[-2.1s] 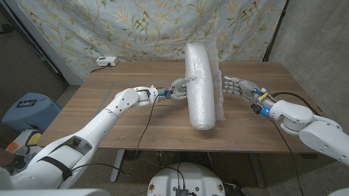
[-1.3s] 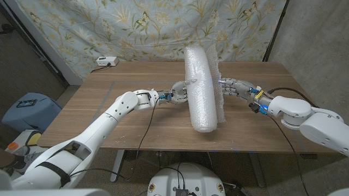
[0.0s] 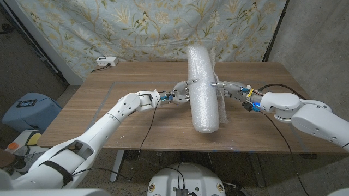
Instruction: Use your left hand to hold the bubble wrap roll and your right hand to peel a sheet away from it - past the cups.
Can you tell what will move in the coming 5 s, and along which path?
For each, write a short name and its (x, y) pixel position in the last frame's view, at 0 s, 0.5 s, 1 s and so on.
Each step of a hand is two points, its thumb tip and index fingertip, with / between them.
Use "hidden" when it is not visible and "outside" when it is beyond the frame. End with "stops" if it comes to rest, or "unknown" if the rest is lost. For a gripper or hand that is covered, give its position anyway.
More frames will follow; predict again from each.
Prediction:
right robot hand: (210, 84)/(212, 88) (210, 84)/(212, 88) (212, 84)/(214, 89) (214, 83)/(215, 88) (213, 83)/(215, 88) (212, 82)/(215, 87) (213, 81)/(217, 86) (216, 80)/(221, 85) (219, 81)/(225, 85) (220, 81)/(225, 85) (221, 83)/(225, 86)

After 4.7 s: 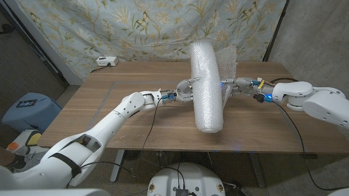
left robot hand: (201, 77)/(210, 87) (201, 77)/(211, 87) (201, 77)/(211, 86) (202, 77)/(213, 86) (203, 76)/(214, 85) (203, 75)/(214, 84) (201, 73)/(213, 83) (198, 73)/(212, 83) (196, 74)/(211, 82) (194, 74)/(209, 82) (193, 74)/(208, 82)
right robot hand: (220, 82)/(225, 85) (221, 84)/(225, 87) (222, 88)/(226, 88) (224, 88)/(227, 89) (226, 88)/(229, 89) (226, 88)/(229, 89) (225, 89)/(228, 90) stops

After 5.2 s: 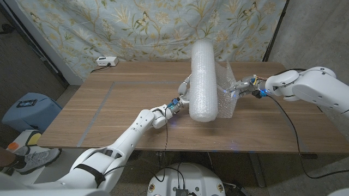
left robot hand: (192, 73)/(207, 82) (189, 73)/(205, 81) (186, 73)/(203, 81) (185, 73)/(202, 81) (185, 74)/(202, 82) (185, 75)/(202, 82) (183, 75)/(200, 82) (183, 76)/(200, 82) (182, 76)/(199, 82) (180, 76)/(197, 82) (177, 75)/(195, 81)
right robot hand: (224, 90)/(227, 91) (225, 90)/(227, 91) (225, 90)/(228, 91) (227, 90)/(230, 91) (230, 90)/(233, 91) (233, 89)/(236, 91) (233, 88)/(236, 90) (232, 90)/(235, 92) stops

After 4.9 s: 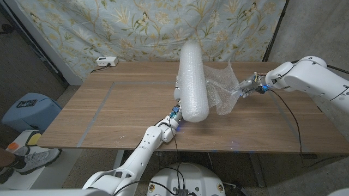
bubble wrap roll: (203, 83) (201, 82) (200, 81) (198, 80) (197, 81) (197, 80) (197, 78) (199, 78) (200, 78) (202, 78) (204, 77)
left robot hand: (178, 76)/(195, 81) (175, 73)/(193, 79) (173, 72)/(190, 78) (172, 71)/(189, 77) (171, 71)/(189, 76) (172, 69)/(189, 75) (171, 67)/(188, 74) stops
right robot hand: (231, 91)/(234, 93) (231, 89)/(234, 91) (231, 87)/(234, 89) (232, 86)/(235, 88) (235, 85)/(238, 87) (240, 84)/(243, 87) (244, 83)/(247, 85) (247, 81)/(250, 83) (249, 80)/(252, 82) (251, 79)/(254, 81) (254, 77)/(257, 80)

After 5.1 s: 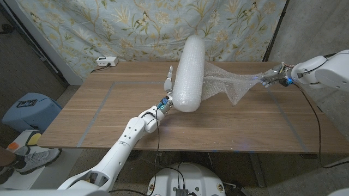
left robot hand: (171, 65)/(191, 74) (172, 64)/(191, 74) (173, 64)/(192, 74) (173, 64)/(192, 74) (174, 65)/(192, 75) (174, 65)/(192, 75) (174, 65)/(191, 75) (175, 64)/(192, 75) (174, 63)/(192, 76) (170, 65)/(189, 77) (166, 66)/(184, 79)
right robot hand: (255, 77)/(257, 79) (256, 76)/(259, 79) (258, 74)/(261, 77) (260, 72)/(263, 75) (263, 70)/(265, 73) (265, 68)/(268, 71) (267, 65)/(270, 68) (269, 65)/(272, 67) (271, 63)/(274, 66) stops

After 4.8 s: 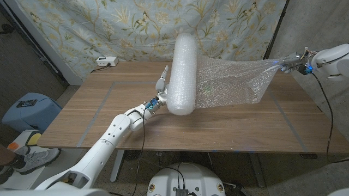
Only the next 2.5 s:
bubble wrap roll: (208, 78) (204, 79) (203, 79) (202, 79) stops
left robot hand: (167, 65)/(186, 78) (164, 66)/(182, 79) (161, 67)/(179, 80) stops

